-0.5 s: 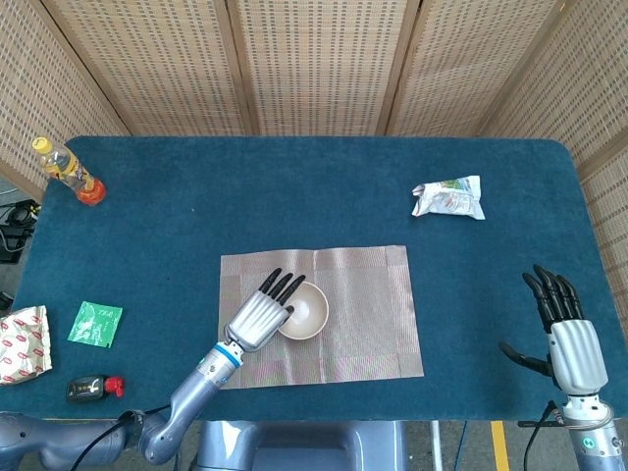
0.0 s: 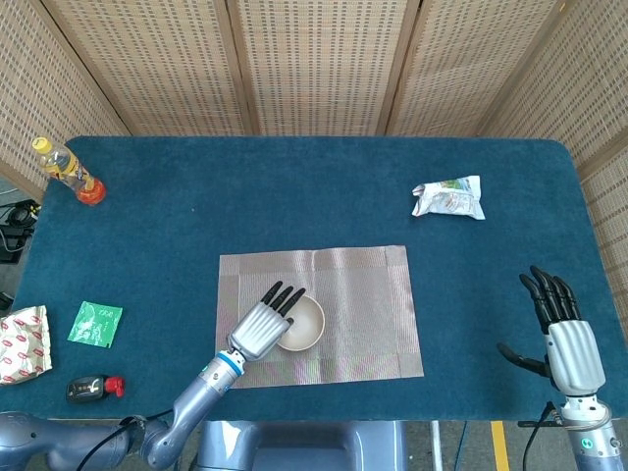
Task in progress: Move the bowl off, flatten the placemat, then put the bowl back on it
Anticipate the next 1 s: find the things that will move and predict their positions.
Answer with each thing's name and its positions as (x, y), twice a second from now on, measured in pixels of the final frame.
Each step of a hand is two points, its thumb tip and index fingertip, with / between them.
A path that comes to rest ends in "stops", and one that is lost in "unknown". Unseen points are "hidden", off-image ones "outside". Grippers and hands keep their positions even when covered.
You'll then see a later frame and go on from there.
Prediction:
left robot hand: (291, 321)/(304, 289) (269, 340)/(298, 299) (238, 333)/(269, 279)

